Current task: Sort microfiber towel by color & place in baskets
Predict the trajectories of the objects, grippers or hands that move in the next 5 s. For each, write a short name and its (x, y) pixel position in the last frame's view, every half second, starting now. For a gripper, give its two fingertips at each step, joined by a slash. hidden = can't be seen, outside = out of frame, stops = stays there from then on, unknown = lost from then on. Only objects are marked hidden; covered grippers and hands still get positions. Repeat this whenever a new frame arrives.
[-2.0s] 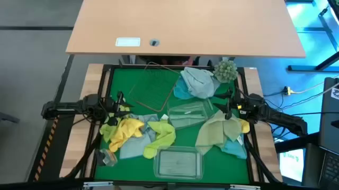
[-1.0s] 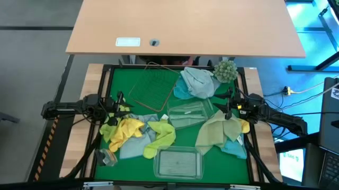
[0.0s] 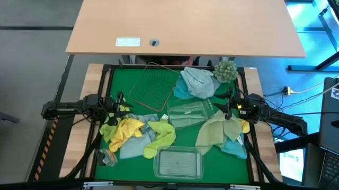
yellow towel: (125, 132) (125, 132) (125, 132) (125, 132) (125, 132) (125, 132) (125, 132) (125, 132) (133, 126) (153, 110) (152, 78)
robot's left gripper: (134, 108)/(133, 113) (131, 95)/(131, 99) (132, 89)/(133, 94) (142, 105)/(141, 109) (142, 116)/(141, 121) (143, 121)/(143, 125) (140, 122)/(140, 126) (139, 126)/(139, 126) (147, 120)/(147, 120) (153, 91)/(153, 91) (150, 55)/(150, 55)

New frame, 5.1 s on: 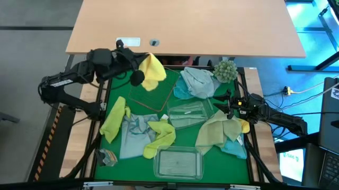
yellow towel: (151, 72) (149, 87) (157, 93) stops
robot's left gripper: (149, 54)/(149, 54) (157, 71)/(157, 71) (161, 81)/(161, 81) (160, 81)/(161, 83) stops
robot's right gripper: (213, 104)/(213, 97) (213, 103)/(213, 97) (218, 105)/(216, 98) (224, 107)/(222, 101) (223, 112)/(222, 106) (220, 116)/(221, 111) (220, 119)/(222, 114) (221, 120)/(223, 116) (222, 118)/(222, 118) (221, 121)/(222, 119) (219, 122)/(221, 117)

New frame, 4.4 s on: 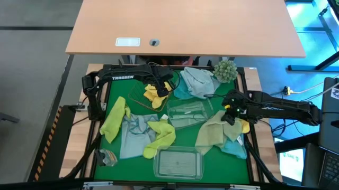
pale green towel: (217, 131) (217, 131) (217, 131) (217, 130) (217, 130) (218, 123) (215, 96) (208, 114) (195, 143) (186, 152) (179, 160)
robot's right gripper: (221, 121)/(222, 120) (219, 122)/(221, 117) (217, 120)/(219, 116) (217, 120)/(219, 116) (219, 119)/(219, 118) (221, 105)/(221, 105) (221, 89)/(221, 89) (212, 104)/(212, 104) (200, 134)/(200, 134) (191, 151)/(191, 151) (181, 156)/(181, 156)

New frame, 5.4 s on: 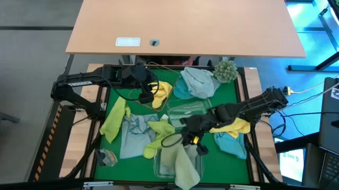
robot's left gripper: (156, 80)/(157, 85) (156, 80)/(157, 85) (156, 80)/(157, 85) (156, 80)/(157, 85) (156, 80)/(157, 85) (156, 80)/(157, 85) (154, 81)/(155, 86) (152, 85)/(153, 90) (153, 98)/(154, 103) (147, 118)/(147, 122) (140, 124)/(140, 128)
robot's right gripper: (182, 147)/(182, 146) (183, 147)/(183, 146) (189, 164)/(189, 164) (195, 167)/(194, 167) (185, 157)/(184, 157) (181, 150)/(181, 150) (183, 154)/(181, 152) (182, 156)/(178, 150) (190, 148)/(185, 140) (204, 134)/(200, 126) (207, 125)/(205, 117)

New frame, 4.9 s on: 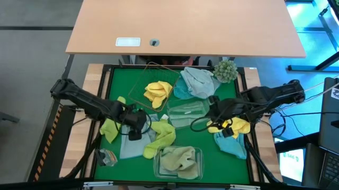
light blue towel: (138, 135) (138, 135) (138, 135) (138, 135) (141, 132) (148, 128) (158, 127) (171, 110) (187, 108) (187, 110) (186, 112)
robot's left gripper: (140, 123)/(141, 127) (139, 129)/(139, 134) (138, 131)/(138, 135) (140, 130)/(140, 134) (141, 133)/(142, 134) (148, 129)/(148, 129) (154, 121)/(154, 121) (167, 103)/(167, 103) (186, 98)/(186, 98) (190, 98)/(190, 98) (189, 104)/(189, 104)

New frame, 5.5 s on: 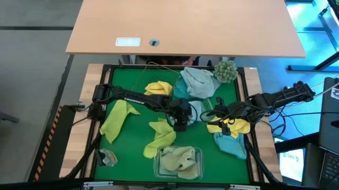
yellow towel: (230, 125) (230, 125) (230, 125) (230, 125) (230, 125) (230, 125) (230, 125) (229, 125) (228, 124) (222, 114) (213, 104)
robot's left gripper: (189, 120)/(189, 120) (189, 114)/(189, 114) (190, 109)/(190, 113) (187, 104)/(188, 110) (177, 100)/(177, 107) (169, 104)/(169, 110) (170, 109)/(170, 115) (171, 110)/(172, 117) (171, 110)/(171, 117) (162, 108)/(162, 115) (156, 109)/(157, 116)
robot's right gripper: (207, 124)/(206, 116) (207, 124)/(206, 116) (208, 126)/(207, 118) (214, 126)/(213, 119) (221, 117)/(223, 111) (221, 119)/(225, 114) (221, 120)/(226, 115) (223, 118)/(224, 117) (222, 118)/(222, 118) (223, 107)/(223, 107) (210, 94)/(210, 94)

